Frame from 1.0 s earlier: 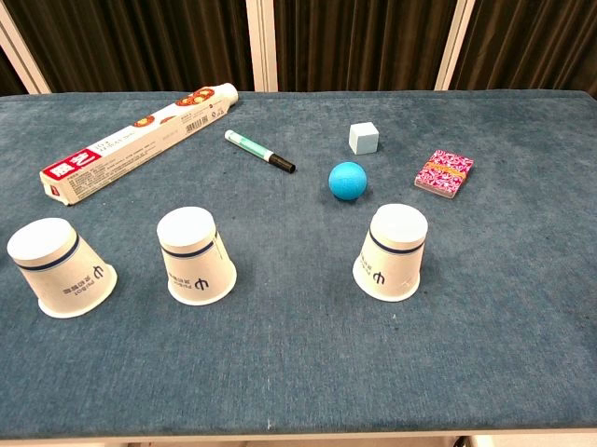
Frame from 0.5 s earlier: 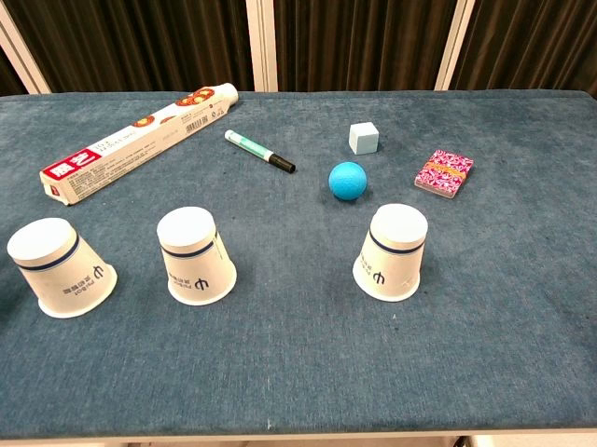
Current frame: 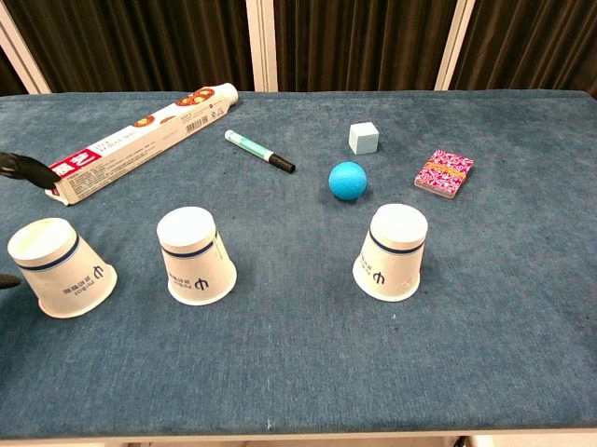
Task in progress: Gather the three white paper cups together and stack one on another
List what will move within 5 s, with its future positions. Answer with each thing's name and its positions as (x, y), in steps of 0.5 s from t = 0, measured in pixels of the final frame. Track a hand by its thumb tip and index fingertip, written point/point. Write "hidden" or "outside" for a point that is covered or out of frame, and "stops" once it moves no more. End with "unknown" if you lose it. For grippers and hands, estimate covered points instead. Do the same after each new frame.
white paper cup: (62, 267) (62, 267) (72, 260) (80, 251) (114, 240) (122, 250) (121, 258) stops
white paper cup: (391, 252) (391, 252) (391, 252) (391, 252) (391, 252) (391, 252) (391, 252) (391, 252) (391, 252) (389, 247) (350, 209)
left robot hand: (21, 281)/(59, 181) (31, 291)/(59, 223) (48, 275)/(61, 216) (57, 265)/(66, 208) (92, 254)/(99, 198) (104, 261)/(109, 207) (103, 272)/(122, 211) (86, 286)/(114, 209) outside outside outside
right robot hand: outside outside outside outside outside outside outside outside (515, 259)/(440, 153) (414, 254)/(358, 194) (372, 211)/(328, 167)

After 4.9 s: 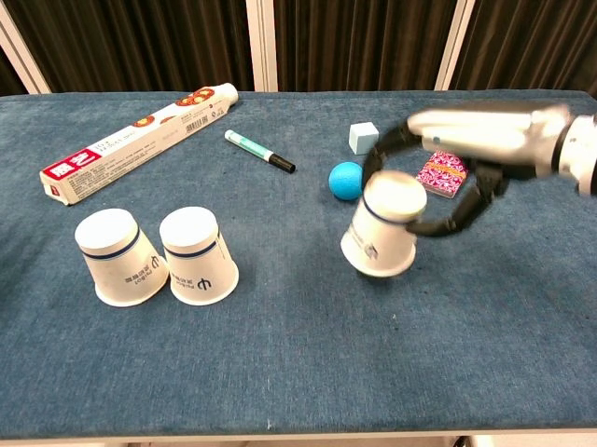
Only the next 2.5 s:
white paper cup: (383, 224) (217, 145) (126, 185) (122, 192) (119, 197) (119, 197)
right robot hand: (406, 228)/(364, 187) (238, 142)/(187, 86) (134, 183)/(85, 133) (130, 185)/(61, 113) (127, 186)/(47, 102) outside

